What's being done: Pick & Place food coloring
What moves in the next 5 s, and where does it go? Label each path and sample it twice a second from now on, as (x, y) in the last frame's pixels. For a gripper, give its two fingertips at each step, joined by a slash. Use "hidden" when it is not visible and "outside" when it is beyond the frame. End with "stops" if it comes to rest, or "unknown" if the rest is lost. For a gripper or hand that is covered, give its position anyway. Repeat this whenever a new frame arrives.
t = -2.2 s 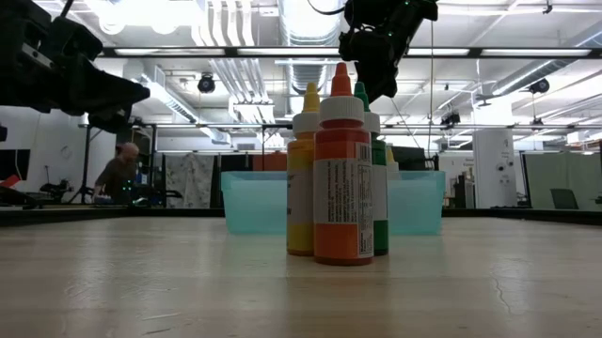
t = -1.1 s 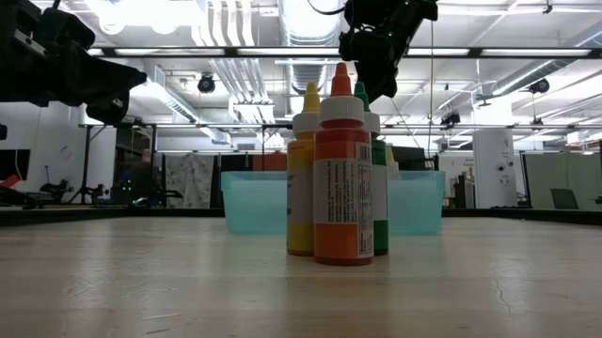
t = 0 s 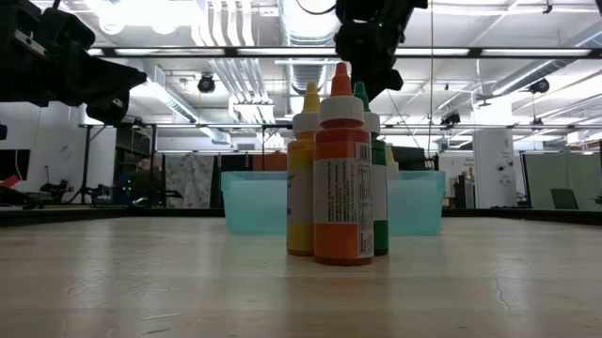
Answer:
robot's right gripper: (351, 100)/(357, 107) (350, 117)/(363, 125) (366, 141)/(382, 147) (368, 167)/(385, 172) (378, 180)/(394, 183) (372, 185)/(389, 188) (379, 192)/(395, 194) (377, 207)/(393, 208) (380, 207)/(392, 207) (385, 207)/(388, 207) (384, 192)/(388, 192)

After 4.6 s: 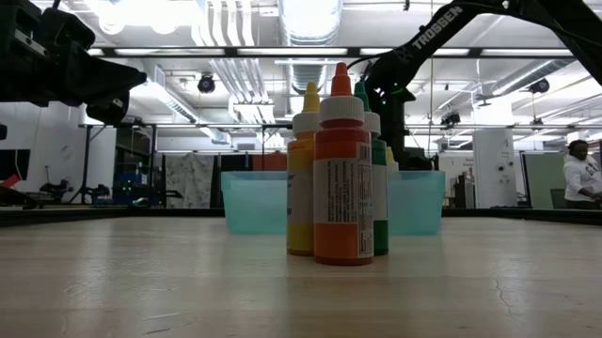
robot's right gripper: (385, 207)/(388, 207) (385, 183)/(389, 184) (376, 146)/(379, 147) (366, 113)/(368, 114) (364, 120)/(364, 122) (365, 138)/(364, 140) (360, 153)/(360, 154) (362, 172)/(361, 173) (362, 184)/(361, 184) (364, 193)/(363, 193) (369, 201)/(368, 201)

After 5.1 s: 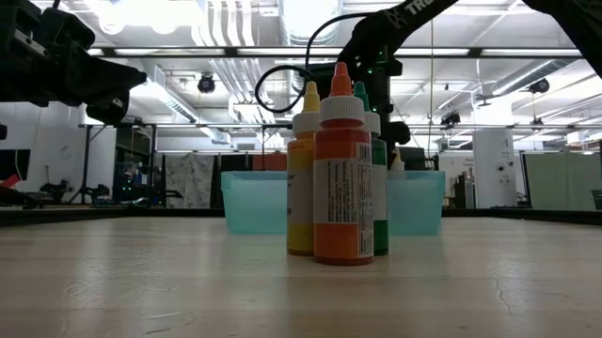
robot's right gripper: (368, 201)/(367, 201) (368, 202)/(367, 202) (367, 203)/(366, 203) (368, 204)/(366, 204) (368, 203)/(366, 203) (364, 179)/(362, 180) (347, 138)/(348, 140) (341, 123)/(344, 126) (345, 139)/(345, 143) (346, 147)/(357, 151) (351, 153)/(364, 157)

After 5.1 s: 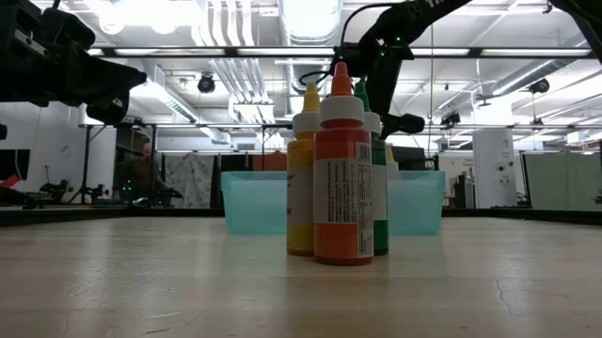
robot's right gripper: (352, 155)/(366, 159) (358, 161)/(374, 164) (366, 172)/(382, 175) (360, 172)/(373, 177) (358, 173)/(378, 179) (350, 183)/(369, 189) (354, 192)/(374, 197) (360, 198)/(381, 202) (362, 203)/(382, 206) (367, 205)/(381, 207) (373, 207)/(380, 208)

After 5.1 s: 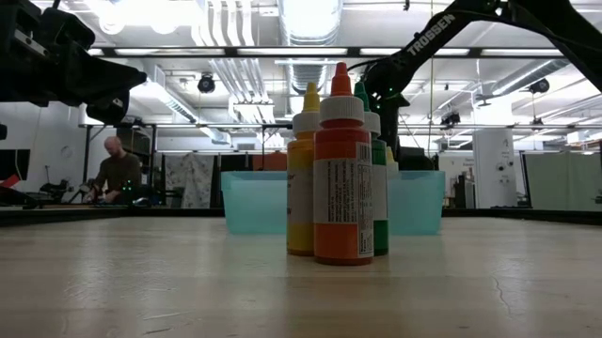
small pink bottle: hidden hidden hidden hidden hidden (387, 93) (387, 106) (390, 139) (391, 156) (388, 163) hidden
robot's right gripper: (374, 207)/(379, 208) (372, 197)/(378, 198) (367, 157)/(373, 159) (363, 122)/(368, 125) (385, 105)/(388, 108) (385, 86)/(388, 90) (383, 98)/(388, 102) (384, 136)/(389, 138) (391, 157)/(396, 159) (375, 160)/(381, 161) (352, 152)/(357, 154)

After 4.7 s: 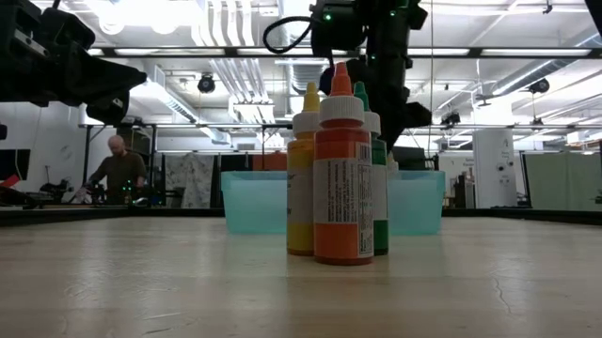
robot's right gripper: (369, 162)/(374, 164) (350, 155)/(355, 157) (329, 163)/(331, 165) (332, 173)/(332, 173) (331, 186)/(330, 186) (327, 189)/(326, 189) (311, 173)/(310, 174) (298, 152)/(298, 153) (300, 151)/(300, 152) (297, 178)/(298, 179) (293, 195)/(293, 195)

